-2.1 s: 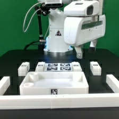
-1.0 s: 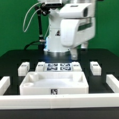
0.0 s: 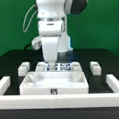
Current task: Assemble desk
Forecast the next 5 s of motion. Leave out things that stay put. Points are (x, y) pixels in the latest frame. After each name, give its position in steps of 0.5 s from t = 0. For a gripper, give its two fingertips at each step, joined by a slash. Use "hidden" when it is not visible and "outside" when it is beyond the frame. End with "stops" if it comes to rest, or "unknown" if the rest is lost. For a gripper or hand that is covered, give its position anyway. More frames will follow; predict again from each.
white square tabletop: (54, 83) (54, 83) (54, 83) (53, 82) (60, 84) (72, 87) (82, 88) stops
gripper: (52, 69)/(53, 63) (58, 80)/(60, 75) (59, 79)/(59, 77) (59, 78)/(59, 77) (59, 78)/(60, 77) (77, 81)/(77, 80) (84, 81)/(84, 80) (84, 84)/(83, 78) (85, 85)/(83, 76) (85, 84)/(83, 76) (89, 68)/(94, 62)

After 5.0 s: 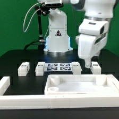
white table leg: (96, 68) (96, 68) (96, 68) (96, 68) (96, 68) (96, 68) (96, 68) (96, 68) (96, 68) (96, 51) (100, 51)
gripper: (89, 68)/(94, 62) (89, 66)/(100, 61) (92, 65)/(109, 65) (90, 65)/(106, 65) (90, 65)/(106, 64) (89, 67)/(106, 67) (90, 69)/(105, 69) (93, 69)/(101, 69) (94, 69)/(101, 69) (93, 51)/(100, 50) (95, 50)/(103, 49)

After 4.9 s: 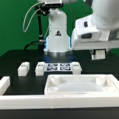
white table leg: (98, 54) (105, 43) (107, 45) (118, 45) (116, 51) (114, 58) (112, 64) (111, 66) (111, 69) (112, 71) (113, 71)
gripper: (95, 54)/(103, 53) (101, 39)/(110, 38) (103, 37)/(112, 36) (113, 33)/outside (104, 42)/(114, 40) (102, 44)/(112, 43) (106, 53)/(115, 52) (106, 57)/(116, 56) (105, 59)/(114, 57) (107, 61)/(116, 60) (106, 61)/(118, 59)

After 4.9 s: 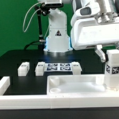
gripper: (107, 61)/(117, 60) (102, 62)/outside (102, 61)/outside (105, 61)/outside (103, 61)/outside (107, 60)/outside (107, 59)/(117, 58) (108, 59)/(115, 59) (104, 60)/outside (100, 62)/outside (105, 62)/(118, 59)

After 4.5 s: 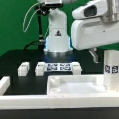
gripper: (100, 62)/outside (105, 62)/(118, 59) (107, 61)/(118, 60) (107, 61)/(115, 62) (101, 61)/outside (100, 63)/outside (103, 63)/(117, 59) (107, 61)/(118, 60) (109, 61)/(117, 63) (103, 60)/outside (99, 62)/outside

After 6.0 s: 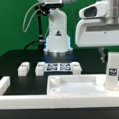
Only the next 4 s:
white table leg: (113, 73) (112, 73) (112, 73) (112, 73) (112, 73) (110, 73) (111, 74) (111, 74) (112, 74)
gripper: (108, 62)/(118, 61) (109, 61)/(117, 63) (107, 61)/outside (104, 63)/outside (102, 65)/outside (104, 64)/(115, 63) (106, 64)/(117, 63) (108, 63)/(116, 65) (104, 63)/outside

